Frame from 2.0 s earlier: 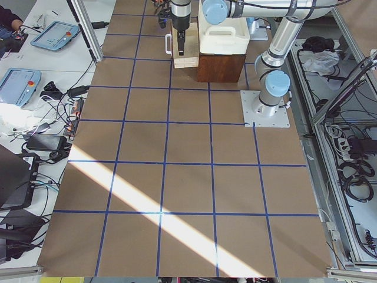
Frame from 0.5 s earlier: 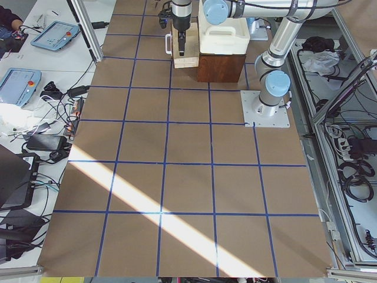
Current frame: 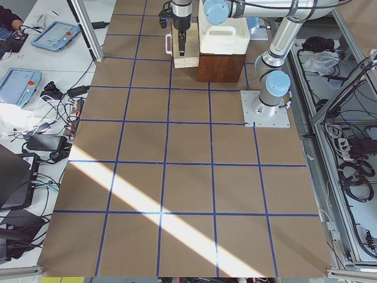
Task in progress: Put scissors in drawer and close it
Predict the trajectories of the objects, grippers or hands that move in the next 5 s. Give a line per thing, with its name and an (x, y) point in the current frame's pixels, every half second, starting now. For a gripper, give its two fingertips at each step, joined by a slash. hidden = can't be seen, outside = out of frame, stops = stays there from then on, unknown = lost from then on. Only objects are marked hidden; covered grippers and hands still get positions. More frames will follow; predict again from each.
left gripper: outside outside outside (179, 27)/(181, 27) (181, 33)/(182, 33) (181, 39)/(183, 39) (181, 41)/(183, 41) (181, 43)/(183, 43) (181, 45)/(183, 45) stops

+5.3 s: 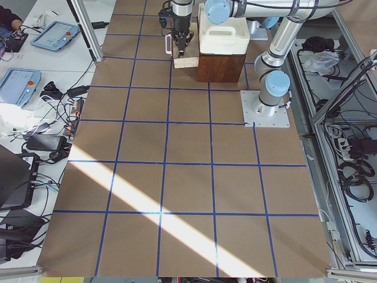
left gripper: (181, 47)/(183, 47) (180, 48)/(185, 48) (179, 48)/(186, 48) (179, 41)/(187, 41) (179, 31)/(187, 31) (178, 21)/(186, 21) (177, 12)/(184, 12) outside outside outside outside
right gripper: (181, 56)/(181, 54) (181, 56)/(181, 54) (181, 56)/(181, 54) (182, 56)/(182, 54) (182, 56)/(182, 54) (181, 57)/(181, 54) (178, 59)/(178, 57) (173, 61)/(173, 58) (168, 62)/(168, 60) (161, 58)/(161, 56) (155, 55)/(155, 53)

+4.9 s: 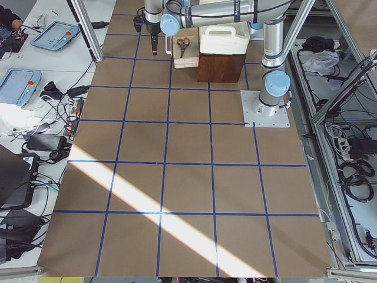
orange-handled scissors: (183, 46) (183, 46) (183, 46) (183, 46) (185, 46) (188, 45) (191, 45) hidden hidden hidden hidden
wooden drawer with white handle: (185, 45) (185, 45) (185, 45) (185, 45) (187, 45) (190, 45) (193, 45) (197, 45) (201, 44) (204, 44) (206, 44)
right gripper: (154, 55)/(154, 52) (157, 58)/(157, 56) (160, 60)/(160, 58) (166, 59)/(165, 57) (170, 59)/(169, 57) (173, 58)/(173, 56) (176, 58)/(176, 55) (180, 57)/(180, 55) (184, 56)/(184, 54) (187, 55)/(187, 54) (190, 55)/(190, 53)

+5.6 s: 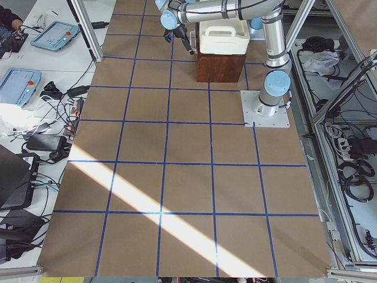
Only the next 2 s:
right gripper: (193, 54)/(193, 52) (184, 50)/(184, 49) (176, 49)/(176, 47) (169, 49)/(169, 47) (161, 49)/(161, 47)

